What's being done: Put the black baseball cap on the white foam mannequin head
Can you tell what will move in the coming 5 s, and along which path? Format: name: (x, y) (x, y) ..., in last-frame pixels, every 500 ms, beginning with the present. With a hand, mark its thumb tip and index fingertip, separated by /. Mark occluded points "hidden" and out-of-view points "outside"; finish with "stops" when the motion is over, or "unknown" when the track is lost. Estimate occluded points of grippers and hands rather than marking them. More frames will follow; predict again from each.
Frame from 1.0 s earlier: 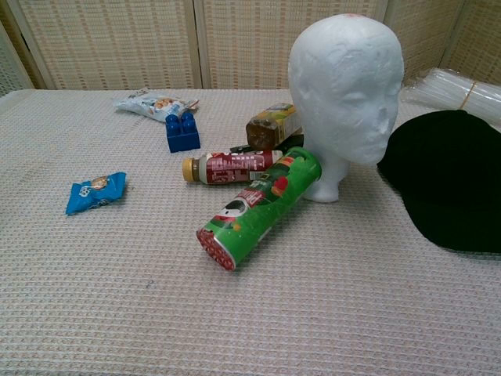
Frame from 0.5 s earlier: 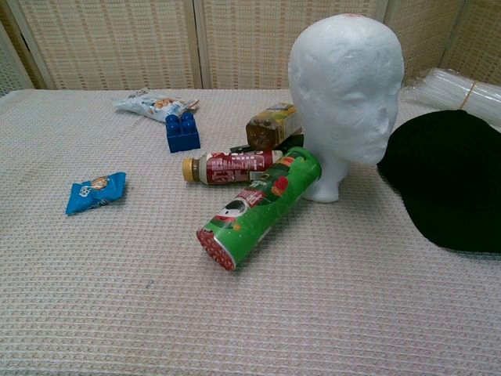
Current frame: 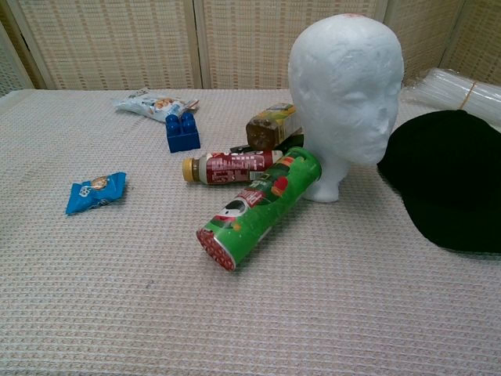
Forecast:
black baseball cap: (452, 179) (452, 179) (452, 179) (448, 177) (441, 172) (443, 152) (453, 125) (466, 86) (455, 37) (411, 0) (339, 1)
black robot hand: outside outside (499, 264)/(499, 210) (487, 256)/(487, 211) (477, 242)/(473, 213) (487, 199)/(483, 179) outside outside outside outside outside

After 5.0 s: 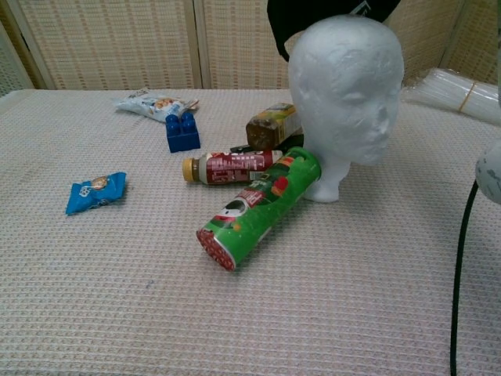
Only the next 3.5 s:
black baseball cap: (339, 0) (333, 10) (341, 45) (343, 45) (355, 68) stops
black robot hand: outside outside (437, 28)/(431, 14) (440, 69)/(438, 58) (461, 98)/(461, 82) (480, 134)/(493, 85) outside outside

